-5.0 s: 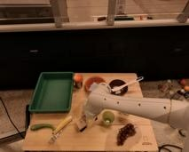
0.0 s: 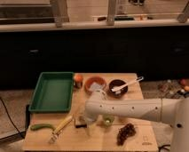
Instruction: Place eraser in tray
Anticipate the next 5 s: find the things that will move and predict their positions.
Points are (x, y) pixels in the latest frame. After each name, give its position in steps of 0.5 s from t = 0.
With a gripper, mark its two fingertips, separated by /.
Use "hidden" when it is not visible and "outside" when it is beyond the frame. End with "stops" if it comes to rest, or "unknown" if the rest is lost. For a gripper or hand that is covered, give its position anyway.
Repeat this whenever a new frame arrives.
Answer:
wooden block eraser with black felt: (81, 122) (81, 122) (81, 122) (81, 122) (82, 122) (82, 122) (82, 122) (82, 123) (83, 124) (83, 128) (84, 129)
robot's right gripper: (90, 135)/(80, 116) (90, 135)/(80, 116) (90, 135)/(81, 117) (91, 135)/(81, 117) (91, 136)/(82, 117) (92, 136)/(82, 117) (92, 136)/(83, 118) (93, 137)/(83, 118) (92, 136)/(84, 119) (89, 130)/(86, 124) (87, 126)/(87, 125)

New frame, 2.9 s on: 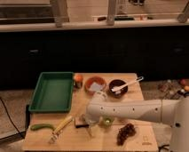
wooden block eraser with black felt: (82, 122) (82, 122) (82, 123) (83, 127) (84, 129) (81, 127) (79, 123) (77, 119) (75, 116) (74, 113) (72, 110)
robot's right gripper: (92, 136)/(83, 118) (92, 137)/(83, 118) (93, 137)/(84, 118) (89, 131)/(85, 123) (88, 127)/(87, 126) (84, 124)/(83, 123) (82, 120)/(81, 119) (81, 117)/(81, 115) (80, 112)/(79, 111) (77, 109)/(76, 108) (76, 103)/(75, 102)

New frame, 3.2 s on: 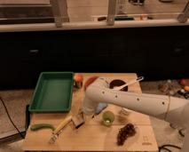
wooden block eraser with black felt: (78, 121) (76, 118) (75, 115) (73, 112) (71, 109) (69, 106) (67, 103) (66, 100) (64, 98) stops
robot's right gripper: (81, 118)/(81, 117) (81, 115)/(80, 114) (79, 111)/(78, 110) (76, 106)/(75, 105) (75, 102)/(74, 101) (72, 99)/(71, 98) (70, 98)/(69, 97) (68, 97)/(67, 96) (67, 97)/(66, 96) (66, 97)/(65, 97) (66, 98)/(65, 97)

